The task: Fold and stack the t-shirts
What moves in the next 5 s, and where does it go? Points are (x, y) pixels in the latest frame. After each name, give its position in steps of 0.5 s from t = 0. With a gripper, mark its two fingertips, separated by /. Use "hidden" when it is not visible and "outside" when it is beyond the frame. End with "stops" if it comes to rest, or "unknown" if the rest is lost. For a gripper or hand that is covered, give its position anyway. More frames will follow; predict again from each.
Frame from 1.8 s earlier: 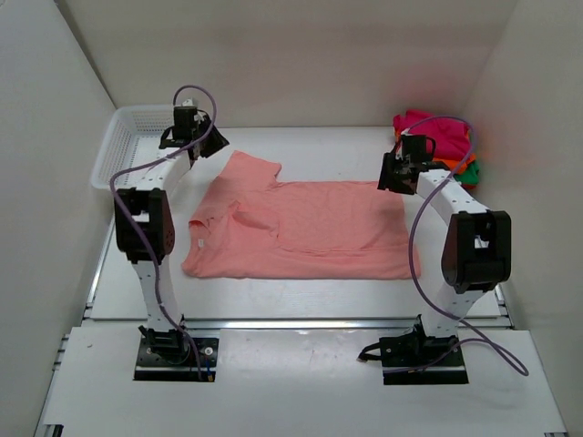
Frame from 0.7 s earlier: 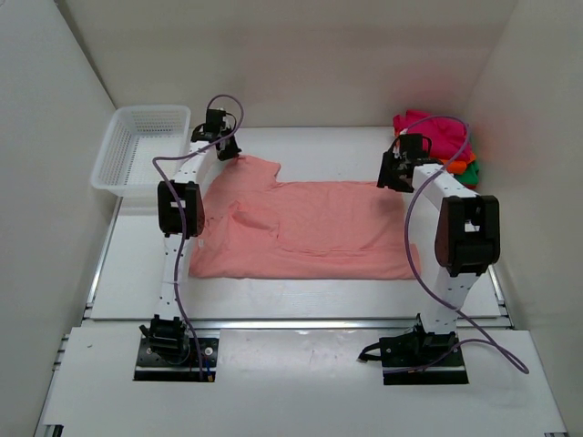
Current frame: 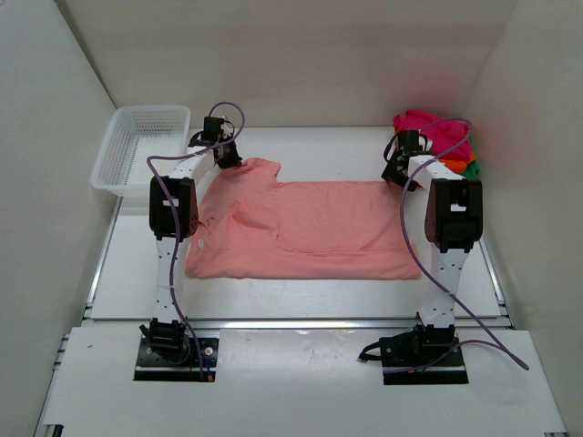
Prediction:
salmon pink t-shirt: (296, 228) (296, 228) (297, 227) (300, 237) (301, 242) (301, 244) (301, 245) stops
robot's left gripper: (240, 163)/(240, 163) (236, 159)/(236, 159) (220, 163)/(220, 163) (214, 191)/(214, 191) (210, 230)/(210, 230) (203, 235)/(203, 235) (199, 241)/(199, 241) (196, 243)/(196, 243) (198, 249)/(198, 249) (209, 250)/(209, 250) (208, 265)/(208, 265)
robot's right gripper: (389, 180)/(403, 186) (393, 179)/(393, 179) (402, 176)/(402, 176) (403, 198)/(403, 198) (399, 214)/(399, 214) (405, 222)/(405, 222) (406, 226)/(406, 226) (409, 236)/(409, 236) (409, 236)/(409, 236) (405, 238)/(405, 238) (404, 238)/(414, 243)

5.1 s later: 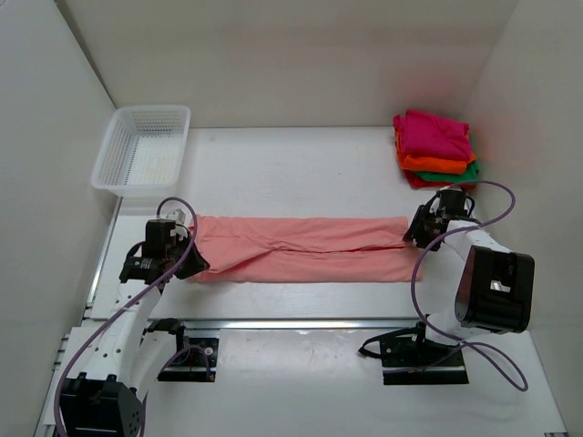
robot's left gripper: (207, 265)/(207, 265) (208, 268)/(208, 268) (215, 276)/(215, 276) (210, 255)/(210, 255) (208, 255)/(208, 255) (208, 258)/(208, 258) (207, 257)/(207, 257) (211, 241)/(212, 241) (211, 203)/(216, 200) (233, 245)/(238, 242) (269, 174)/(273, 173)
robot's right gripper: (405, 238)/(415, 242) (397, 218)/(400, 219) (390, 224)/(393, 225) (351, 213)/(355, 212) (265, 238)/(270, 231) (245, 246)/(249, 239) (256, 248)/(256, 248) (274, 236)/(274, 236) (288, 238)/(293, 236) (350, 236)/(358, 236) (323, 270)/(329, 270)

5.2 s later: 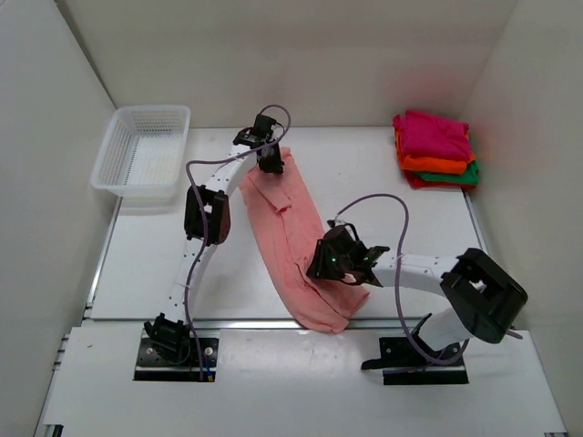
salmon pink t-shirt: (298, 244) (284, 241) (281, 241) (284, 241) (298, 233) (302, 229) (302, 229) (302, 229) (302, 229) (303, 227) (305, 218)
robot's left gripper: (278, 171)/(281, 171) (277, 161)/(281, 160) (244, 136)/(248, 134) (235, 186)/(240, 183) (246, 213)/(250, 210) (247, 240)/(252, 238) (247, 295)/(255, 294) (253, 310)/(261, 308) (260, 311)/(268, 309) (269, 311)/(269, 311) (266, 268)/(266, 268)
robot's right gripper: (308, 273)/(314, 274) (285, 265)/(291, 263) (278, 175)/(280, 174) (277, 178)/(278, 178) (304, 164)/(310, 165) (321, 159)/(330, 157) (334, 292)/(351, 291) (326, 304)/(339, 306) (326, 308)/(332, 309) (329, 316)/(329, 316) (334, 273)/(334, 273)

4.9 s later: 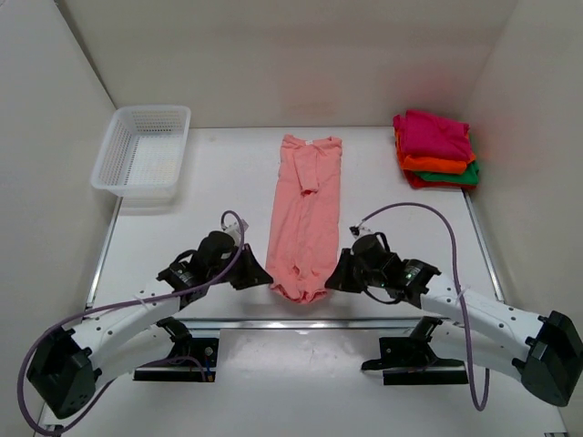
salmon pink t-shirt: (305, 219) (306, 209) (307, 201) (308, 195) (308, 193) (308, 192) (308, 192) (308, 192) (309, 195) (287, 240) (283, 244)
robot's left gripper: (271, 279)/(271, 279) (269, 229)/(269, 229) (273, 203)/(273, 203) (275, 195)/(275, 195) (276, 186)/(276, 186) (266, 162)/(271, 158) (264, 231)/(272, 227) (260, 234)/(270, 229) (278, 240)/(278, 240) (274, 302)/(274, 302) (249, 286)/(249, 286)
robot's right gripper: (327, 283)/(327, 283) (342, 245)/(342, 245) (341, 214)/(341, 214) (339, 206)/(339, 206) (338, 195)/(338, 195) (343, 168)/(359, 169) (336, 231)/(355, 233) (334, 233)/(350, 238) (335, 245)/(335, 245) (334, 280)/(334, 280) (329, 284)/(329, 284)

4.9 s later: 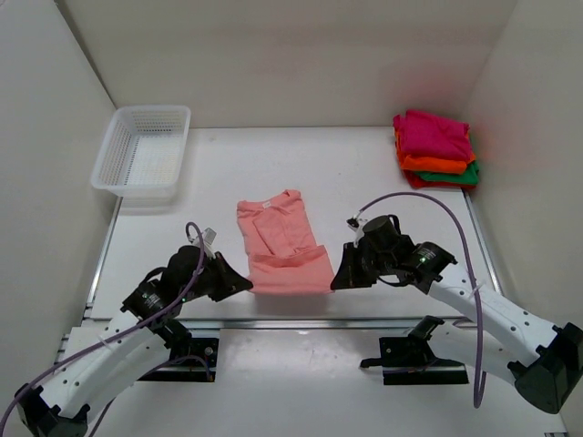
salmon pink t-shirt: (283, 245) (282, 239) (283, 234) (280, 228) stops
robot's left gripper: (251, 284)/(251, 284) (243, 257)/(243, 257) (243, 227)/(243, 227) (240, 206)/(240, 206) (235, 200)/(240, 196) (232, 186)/(238, 182) (259, 225)/(264, 223) stops
robot's right gripper: (332, 287)/(332, 287) (326, 263)/(326, 263) (326, 224)/(326, 224) (316, 196)/(316, 196) (308, 191)/(313, 191) (322, 190)/(342, 192) (295, 220)/(316, 225) (290, 221)/(304, 232) (304, 217)/(316, 234) (292, 217)/(303, 234) (293, 234)/(294, 235)

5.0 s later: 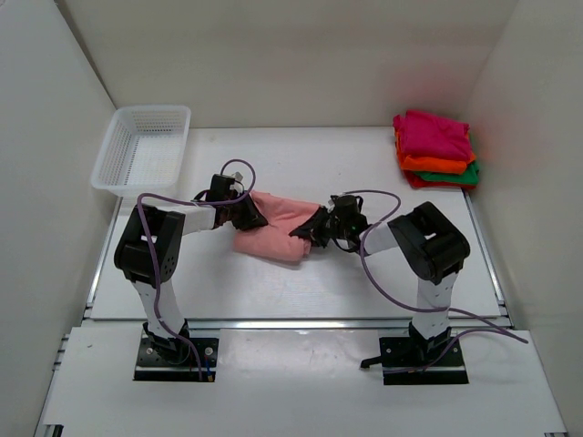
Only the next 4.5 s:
salmon pink t-shirt: (277, 227) (371, 158) (406, 134) (424, 123) (442, 112) (439, 115) (427, 125) (427, 130) (434, 129) (433, 130)
robot's left gripper: (262, 225)/(267, 223) (254, 231)/(259, 228) (256, 233)/(261, 230) (260, 234)/(265, 231) (262, 235)/(267, 232) (265, 236)/(270, 233) stops
robot's right gripper: (291, 234)/(292, 235) (363, 149)/(364, 149) (404, 119)/(405, 118) (422, 95)/(424, 94) (456, 90)/(458, 89) (441, 111)/(442, 110) (436, 124)/(437, 124) (445, 131)/(447, 130) (461, 132)/(463, 132) (452, 120)/(484, 113)

